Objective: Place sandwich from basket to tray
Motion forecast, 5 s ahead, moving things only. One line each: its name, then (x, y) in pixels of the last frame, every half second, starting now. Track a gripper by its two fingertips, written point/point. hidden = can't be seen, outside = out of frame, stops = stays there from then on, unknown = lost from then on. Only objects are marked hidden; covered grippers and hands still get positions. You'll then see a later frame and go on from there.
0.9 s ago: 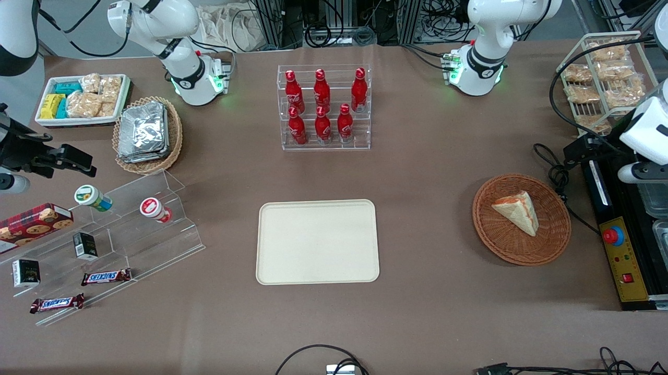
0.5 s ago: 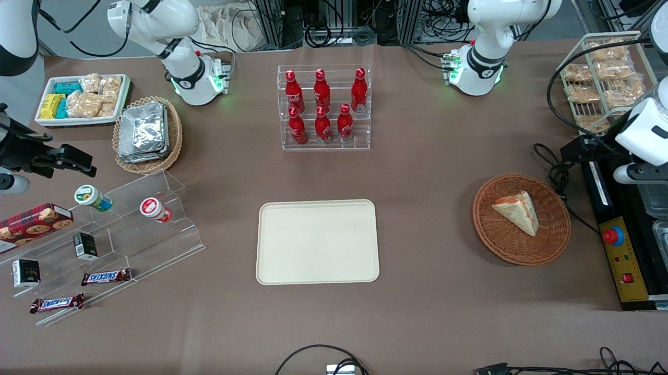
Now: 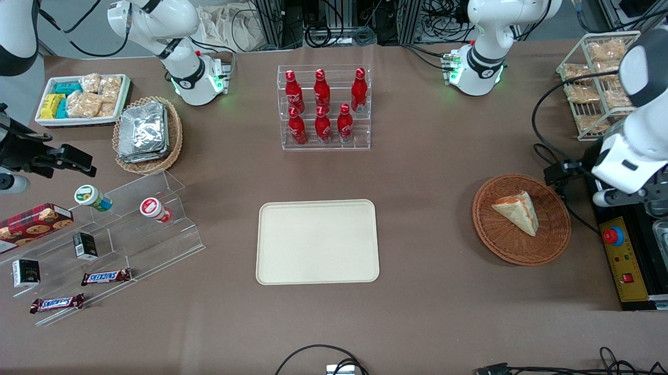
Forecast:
wrapped triangular sandwich: (518, 213) (518, 213) (518, 213) (518, 213) (518, 213) (517, 213) (515, 214) (514, 216) (502, 220) (478, 227) (446, 232)
gripper: (548, 182)/(587, 176) (532, 196)/(561, 182) (527, 200)/(549, 183) (524, 206)/(541, 187) (517, 212)/(532, 192) (512, 214)/(526, 194) (514, 210)/(520, 201) (513, 208)/(516, 204) (504, 209)/(510, 206) (482, 213)/(489, 211) (447, 219)/(453, 218)

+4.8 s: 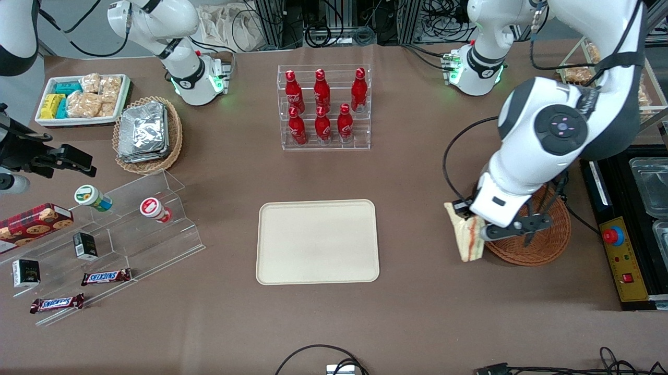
wrapped triangular sandwich: (466, 230) (423, 235) (383, 236) (364, 234) (359, 234) stops
gripper: (466, 217)/(472, 216) (421, 219)/(427, 218) (383, 217)/(388, 217) (362, 219)/(367, 219) (356, 222)/(360, 221) (354, 222)/(359, 222) (353, 225)/(361, 224) (344, 226)/(368, 224) (342, 231)/(371, 227) (377, 236)/(410, 227) (445, 245)/(481, 230)

